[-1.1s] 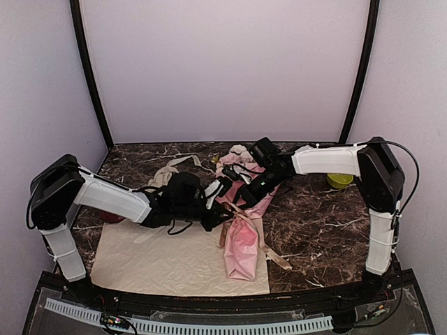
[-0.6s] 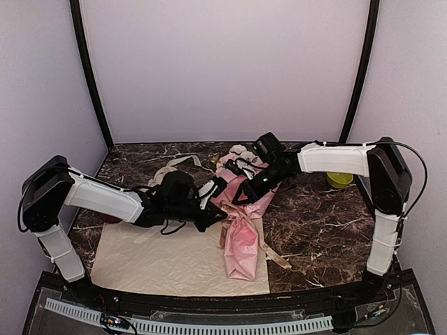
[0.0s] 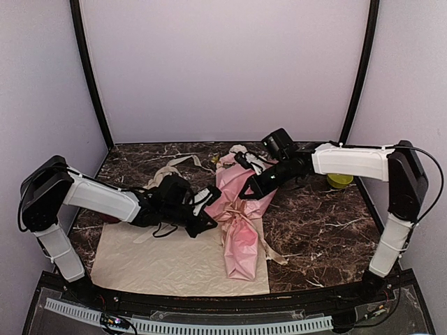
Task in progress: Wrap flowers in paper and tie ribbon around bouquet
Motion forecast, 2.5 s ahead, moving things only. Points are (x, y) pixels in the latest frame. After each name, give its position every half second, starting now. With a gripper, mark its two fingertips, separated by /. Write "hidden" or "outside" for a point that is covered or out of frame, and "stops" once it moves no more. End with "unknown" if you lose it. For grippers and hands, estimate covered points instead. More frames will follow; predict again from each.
robot's left gripper: (216, 225)/(216, 225) (210, 226)/(211, 226) (206, 228)/(206, 228) (206, 226)/(207, 226) (204, 223)/(210, 230) (179, 158)/(198, 170)
robot's right gripper: (241, 196)/(241, 196) (265, 206)/(265, 206) (290, 221)/(290, 221) (291, 223)/(291, 223) (287, 223)/(296, 223) (314, 155)/(337, 158)

